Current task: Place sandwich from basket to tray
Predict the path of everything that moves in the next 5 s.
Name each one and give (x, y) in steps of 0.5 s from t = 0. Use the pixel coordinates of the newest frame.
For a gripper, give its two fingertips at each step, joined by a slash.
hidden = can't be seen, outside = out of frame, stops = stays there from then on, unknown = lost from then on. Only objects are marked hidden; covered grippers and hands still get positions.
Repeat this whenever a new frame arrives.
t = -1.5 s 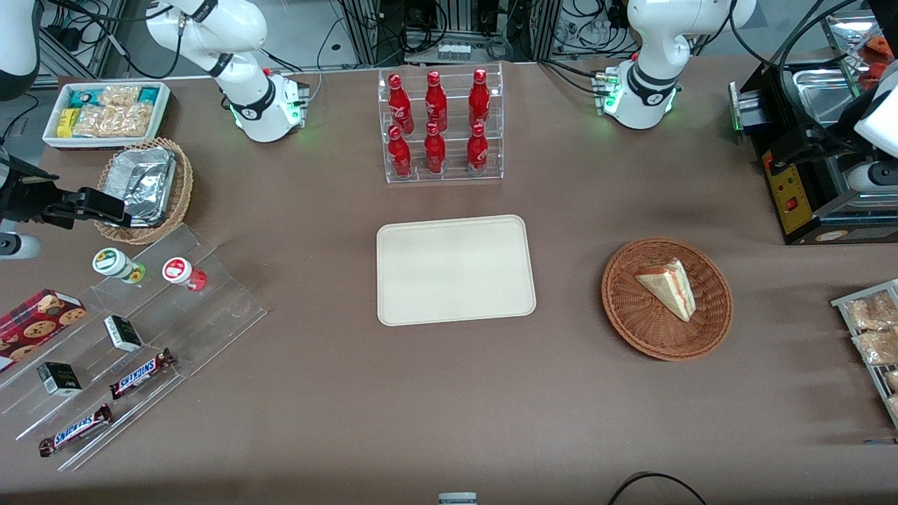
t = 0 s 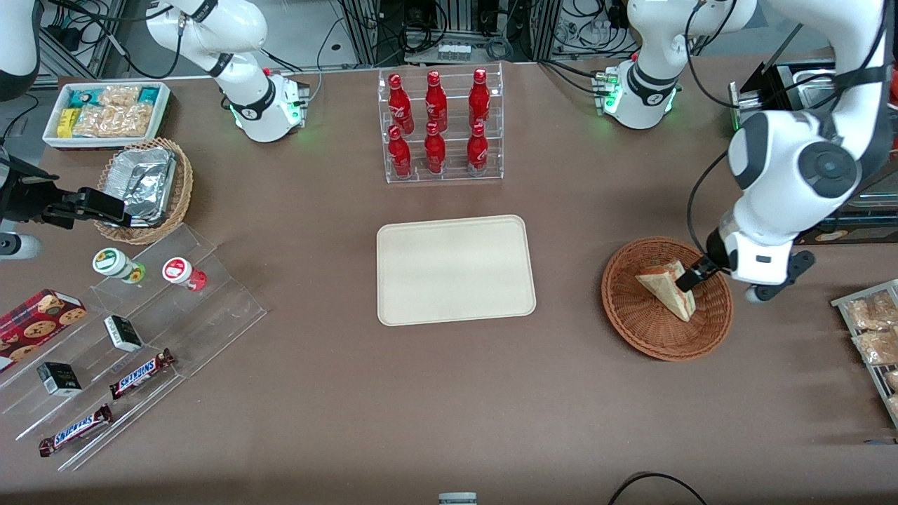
triangular sandwich: (669, 288) (669, 288) (669, 288) (669, 288) (656, 286) (641, 284) (622, 282) (512, 274) (457, 273) (453, 268) (450, 265)
gripper: (682, 287)/(713, 263) (665, 286)/(694, 263) (660, 287)/(688, 264) (656, 289)/(683, 266) (663, 281)/(674, 272) (683, 262)/(689, 258) (612, 252)/(620, 249) (508, 245)/(516, 245) (455, 252)/(462, 252) (450, 254)/(456, 253) (444, 250)/(457, 249)

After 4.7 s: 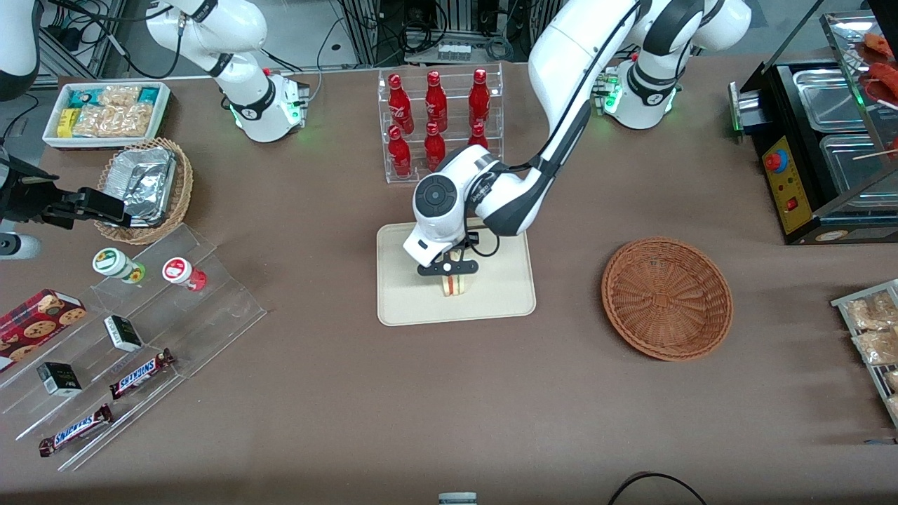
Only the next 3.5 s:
gripper: (448, 251)/(454, 250) (439, 249)/(465, 247) (450, 246)/(494, 239) (561, 215)/(615, 204) (664, 207)/(720, 199) (737, 195)/(797, 191) (745, 194)/(805, 191) (757, 188)/(819, 184)

